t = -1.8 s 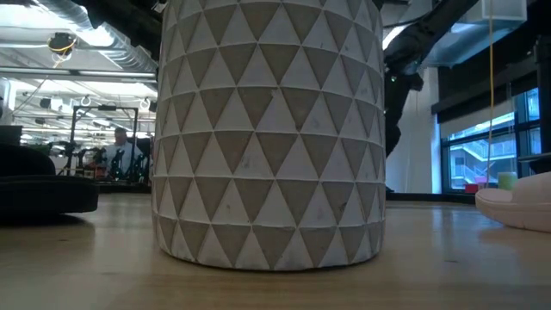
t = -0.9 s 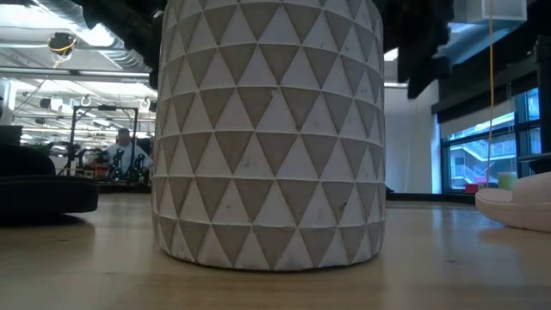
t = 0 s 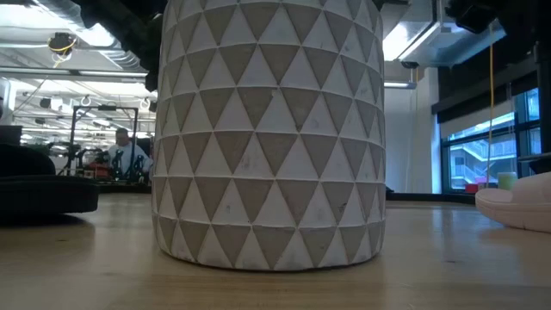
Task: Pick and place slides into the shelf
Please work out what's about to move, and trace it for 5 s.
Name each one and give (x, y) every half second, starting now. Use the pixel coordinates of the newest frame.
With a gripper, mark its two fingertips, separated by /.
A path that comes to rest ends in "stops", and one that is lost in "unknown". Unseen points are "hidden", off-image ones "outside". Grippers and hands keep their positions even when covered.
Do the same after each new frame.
pink slide sandal: hidden hidden hidden hidden hidden hidden hidden (429, 105) (428, 128) (445, 146) (430, 165)
pink slide sandal: (538, 204) (538, 204) (538, 204) (538, 204) (536, 203) (532, 202) (528, 201) stops
robot's left gripper: (194, 93)/(197, 82) (177, 105)/(180, 95) (179, 105)/(182, 95) (179, 105)/(182, 96) (178, 106)/(182, 97) (178, 106)/(182, 97) (178, 107)/(182, 99) (178, 107)/(182, 99) (180, 105)/(185, 97) stops
robot's right gripper: (527, 36)/outside outside outside outside outside outside (466, 87)/(466, 86) (398, 99)/(398, 99) (401, 125)/(400, 124) (407, 140)/(406, 140) (373, 150)/(372, 149)

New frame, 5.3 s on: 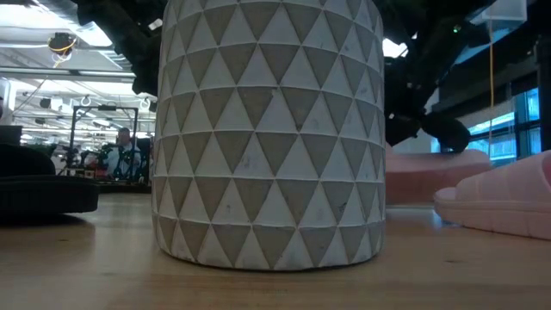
pink slide sandal: (422, 177) (415, 180) (413, 184) (410, 185) (402, 193) (400, 195) stops
robot's right gripper: (359, 158)/(358, 157) (352, 166)/(351, 164) (354, 169)/(347, 164) (357, 170)/(342, 158) (356, 162)/(342, 150) (384, 120)/(380, 119) (404, 122)/(420, 127) (422, 174)/(444, 181) (433, 176)/(455, 180) (423, 189)/(446, 195) (433, 204)/(447, 209)

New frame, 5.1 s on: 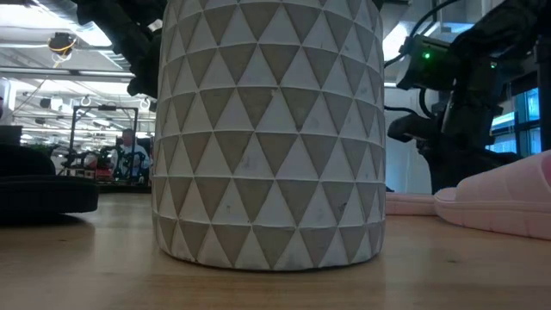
robot's right gripper: (435, 205)/(444, 208) (435, 206)/(438, 207) (391, 195)/(393, 196) (362, 201)/(364, 202) (353, 196)/(355, 197) (342, 186)/(343, 187) (341, 186)/(343, 187) (336, 191)/(338, 193) (330, 193)/(337, 199) (327, 189)/(339, 201) (329, 173)/(342, 187)

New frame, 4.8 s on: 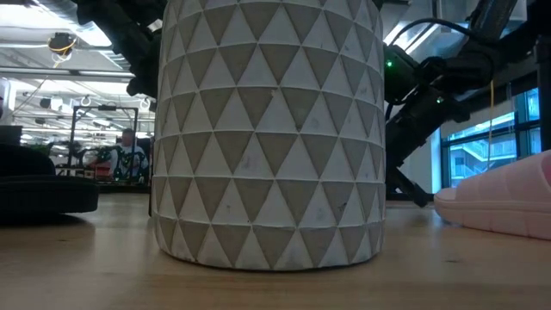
robot's right gripper: (326, 186)/(339, 199) (346, 157)/(359, 168) (336, 139)/(345, 149) (345, 164)/(347, 166) (339, 180)/(339, 181) (336, 181)/(336, 182) (337, 182)/(337, 182) (338, 190)/(338, 190) (334, 188)/(334, 188) (325, 185)/(325, 185) (344, 180)/(347, 182)

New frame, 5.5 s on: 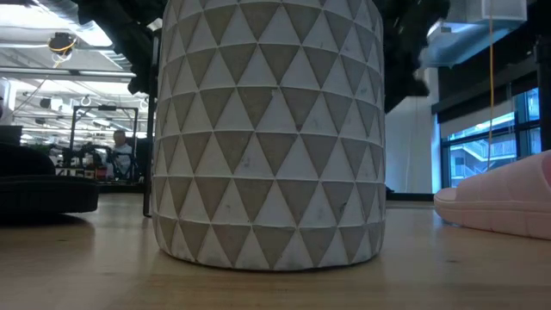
pink slide sandal: (525, 200) (525, 200) (525, 200) (525, 200) (525, 200) (523, 186) (519, 164) (516, 142) (486, 139) (453, 146) (437, 171)
robot's right gripper: (375, 100)/(383, 109) (464, 57)/(473, 70) outside outside outside outside outside (543, 141)/(543, 141) (452, 124)/(451, 125) (410, 143)/(409, 143) (391, 172)/(390, 172)

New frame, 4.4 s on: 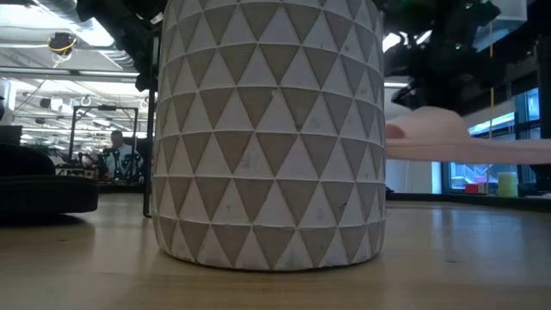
pink slide sandal: (456, 141) (440, 166) (427, 186) (425, 190) (423, 195) (422, 198) stops
robot's right gripper: (416, 140)/(415, 140) (394, 167)/(393, 168) (381, 184)/(380, 184) (381, 185)/(374, 186) (399, 178)/(389, 182) (434, 142)/(440, 149) (437, 117)/(459, 131) (459, 154)/(483, 167) (480, 177)/(507, 186) (480, 190)/(498, 195) (482, 204)/(494, 208)

